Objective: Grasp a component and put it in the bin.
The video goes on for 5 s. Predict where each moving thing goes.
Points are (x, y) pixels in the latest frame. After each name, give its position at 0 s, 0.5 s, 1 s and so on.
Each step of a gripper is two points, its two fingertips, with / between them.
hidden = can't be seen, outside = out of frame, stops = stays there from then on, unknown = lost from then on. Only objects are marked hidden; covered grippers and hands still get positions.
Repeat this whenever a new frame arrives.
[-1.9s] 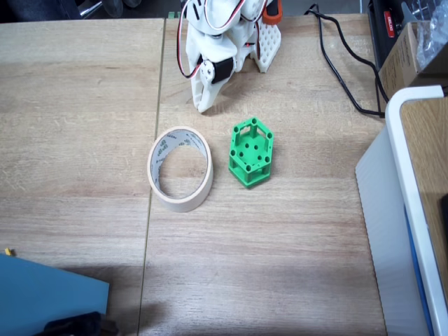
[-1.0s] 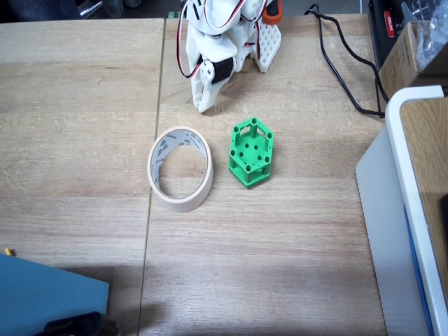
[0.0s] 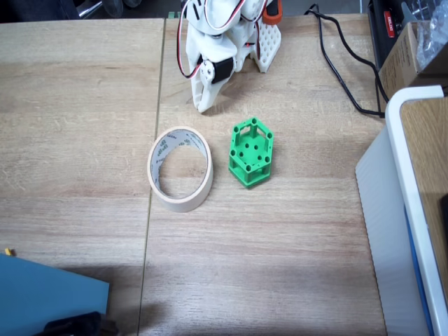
green hexagonal component: (251, 152) (251, 152) (251, 152) (251, 152) (251, 152) (251, 152) (251, 152) (251, 152) (251, 152) (249, 152) (240, 155)
gripper: (204, 104)/(204, 104) (197, 98)/(198, 98) (195, 99)/(195, 100) (205, 118)/(214, 122) (216, 136)/(227, 139) (229, 139)/(240, 140) (229, 139)/(240, 140) (230, 140)/(240, 142) (231, 140)/(241, 142) (231, 139)/(233, 139) (231, 140)/(231, 141)

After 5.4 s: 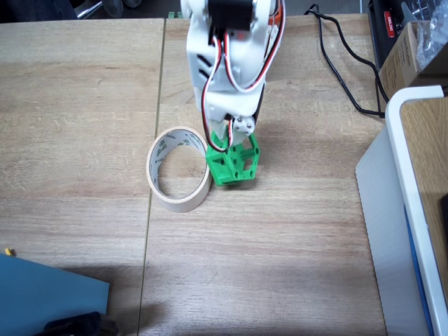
green hexagonal component: (232, 157) (220, 151) (207, 145) (191, 144) (173, 147) (168, 147) (172, 154) (177, 163) stops
gripper: (231, 141)/(231, 141) (239, 138)/(239, 138) (220, 135)/(220, 135) (191, 134)/(191, 135) (174, 141)/(174, 141) (163, 138)/(163, 138) (166, 141)/(167, 141) (178, 148)/(180, 149) (178, 148)/(187, 153) (169, 136)/(175, 139) (144, 102)/(144, 102)

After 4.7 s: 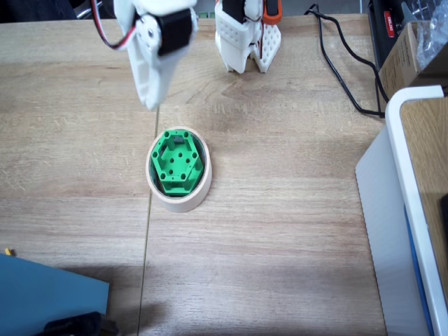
gripper: (157, 125)/(158, 126) (152, 89)/(152, 89) (168, 81)/(168, 81) (170, 75)/(170, 75) (178, 85)/(178, 85) (183, 87)/(183, 87) stops

